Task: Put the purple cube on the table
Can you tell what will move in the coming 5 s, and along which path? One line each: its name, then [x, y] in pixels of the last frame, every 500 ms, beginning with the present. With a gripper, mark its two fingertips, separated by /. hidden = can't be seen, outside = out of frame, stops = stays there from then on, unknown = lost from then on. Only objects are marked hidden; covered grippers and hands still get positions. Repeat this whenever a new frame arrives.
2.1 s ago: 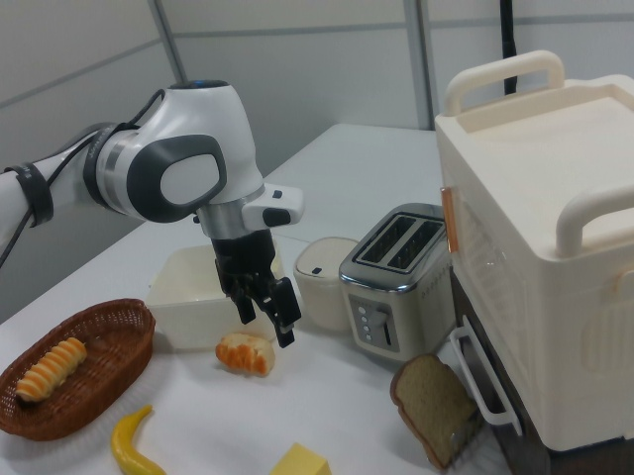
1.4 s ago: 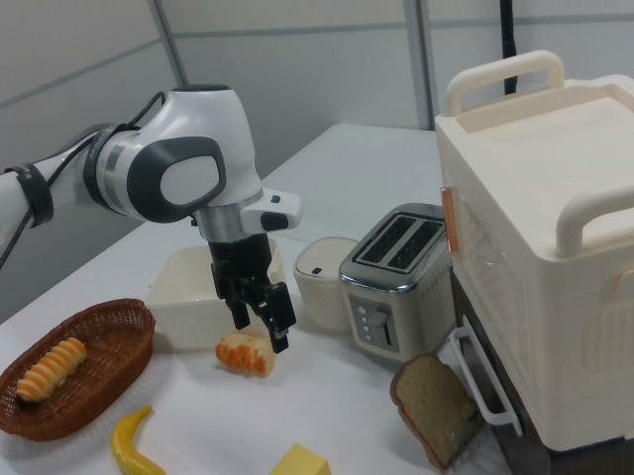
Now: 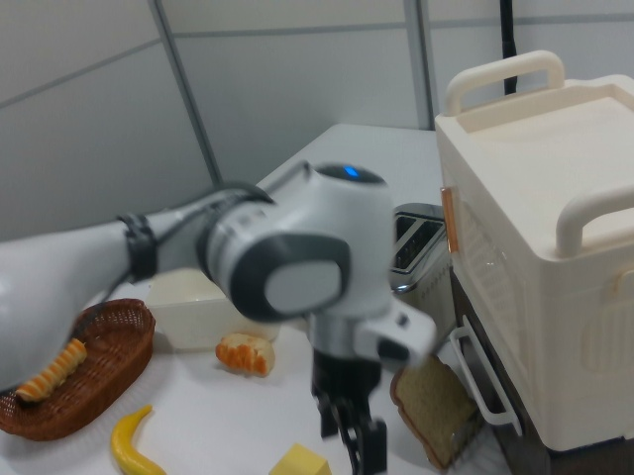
gripper: outside/[331, 438] outside outside outside outside outside outside outside outside outside outside

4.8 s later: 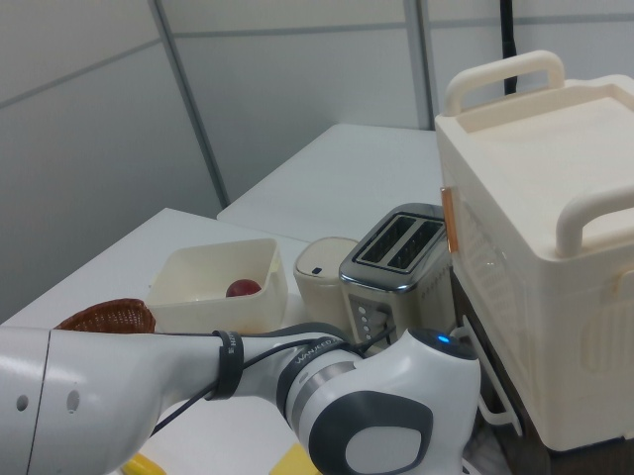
gripper: outside outside outside outside outside outside outside/[378, 470] [423, 467]/[375, 417] [369, 422]/[325, 381] outside outside

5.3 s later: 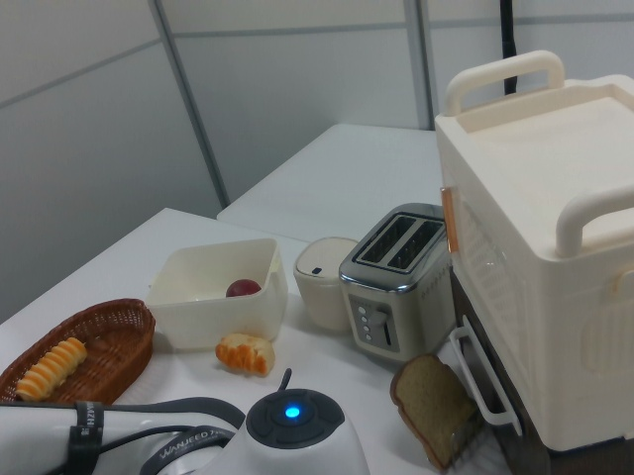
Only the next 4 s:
yellow cube: hidden hidden hidden hidden [300, 470] [288, 438] [278, 412] stops
gripper: outside outside outside outside outside outside/[286, 473] [278, 433]/[257, 408] [281, 390]/[256, 370] [282, 336]/[241, 321]

